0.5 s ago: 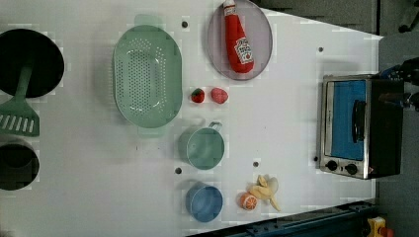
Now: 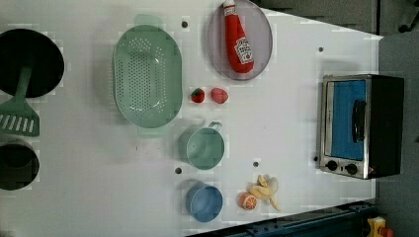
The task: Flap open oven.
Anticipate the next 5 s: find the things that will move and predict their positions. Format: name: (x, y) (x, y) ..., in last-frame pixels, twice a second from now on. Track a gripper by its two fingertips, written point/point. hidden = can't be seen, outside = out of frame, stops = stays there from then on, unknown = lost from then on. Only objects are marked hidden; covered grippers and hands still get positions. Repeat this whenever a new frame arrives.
blue oven door with black handle: (346, 120) (346, 120) (346, 120) (346, 120) (346, 120) (346, 120) (346, 120) (346, 120) (346, 120) (343, 120) (336, 120)
robot gripper: outside outside (385, 151)/(390, 157) (392, 144)/(395, 147) (388, 135)/(390, 138) (373, 129)/(374, 131) (359, 124)/(360, 127) (356, 121)/(357, 124) (355, 122)/(356, 125) (348, 120)/(349, 123) (333, 116)/(333, 120)

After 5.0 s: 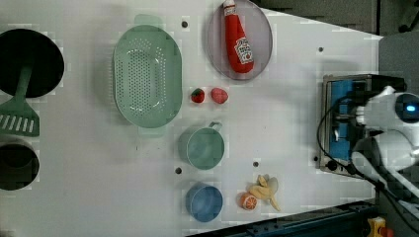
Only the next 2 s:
blue oven door with black handle: (337, 120) (327, 119) (316, 119) (311, 118) (310, 118)
robot gripper: (334, 117)/(335, 120) (318, 115)/(318, 119) (301, 114)/(302, 118) (294, 109)/(296, 113) (292, 100)/(296, 105)

